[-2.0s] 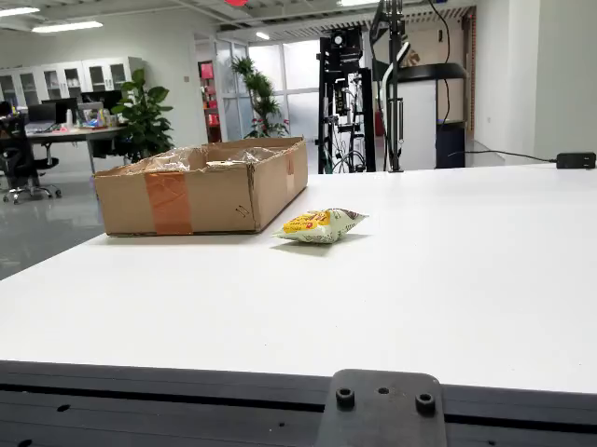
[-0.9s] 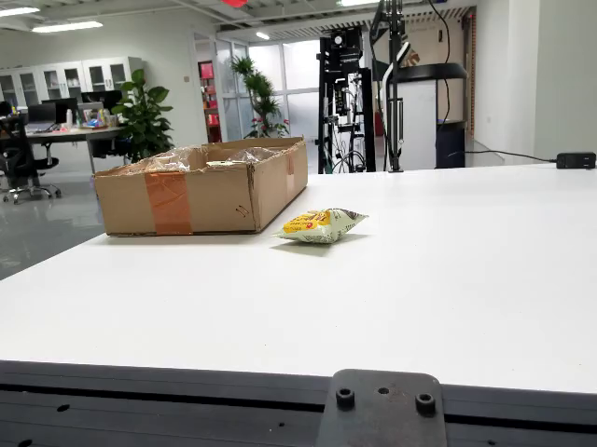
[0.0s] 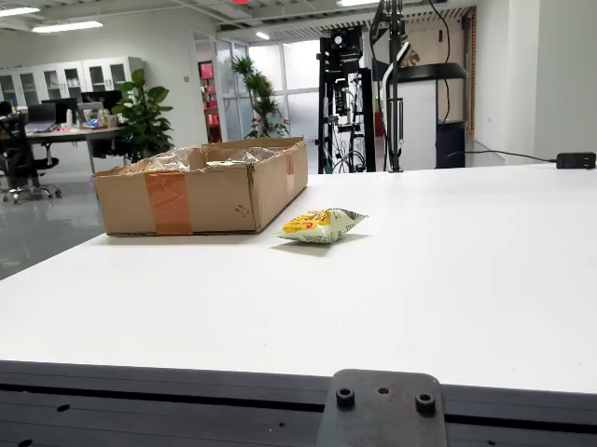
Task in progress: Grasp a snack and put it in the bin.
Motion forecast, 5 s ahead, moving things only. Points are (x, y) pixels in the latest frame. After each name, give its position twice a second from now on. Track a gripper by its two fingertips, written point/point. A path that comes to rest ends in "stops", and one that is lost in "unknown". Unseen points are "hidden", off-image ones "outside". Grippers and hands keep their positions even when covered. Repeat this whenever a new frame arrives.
green and yellow snack bag: (320, 225) (320, 225) (320, 225) (320, 225) (320, 225) (320, 225) (319, 226) (323, 224) (323, 225) (325, 224) (334, 212)
gripper with red fingers: (243, 4)/(236, 2) outside (291, 12)/(298, 7) (323, 75)/(305, 68) (329, 140)/(300, 130) (337, 199)/(306, 182) (330, 219)/(299, 199) (331, 233)/(300, 211) (331, 246)/(303, 223) (327, 248)/(311, 232) (333, 234)/(325, 226)

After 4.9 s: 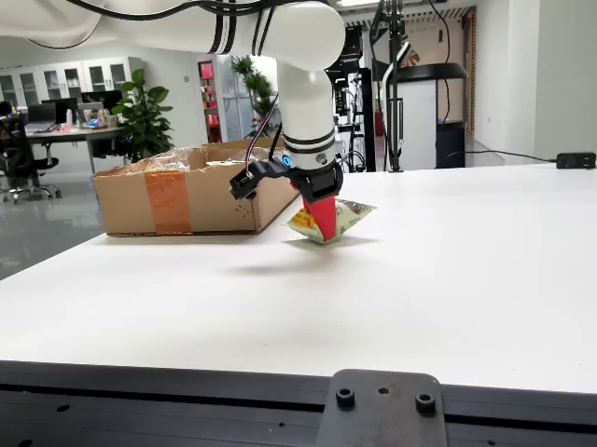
green and yellow snack bag: (330, 218) (348, 188) (331, 127) (294, 86) (237, 65) (195, 58) (190, 82) (208, 130) (222, 172) stops
gripper with red fingers: (329, 240)/(321, 232) (350, 210)/(340, 203) (333, 147)/(324, 143) (293, 107)/(287, 105) (229, 85)/(226, 84) (185, 77)/(186, 77) (180, 102)/(182, 101) (194, 131)/(195, 127) (212, 142)/(211, 135) (251, 120)/(245, 114) (281, 74)/(278, 71)

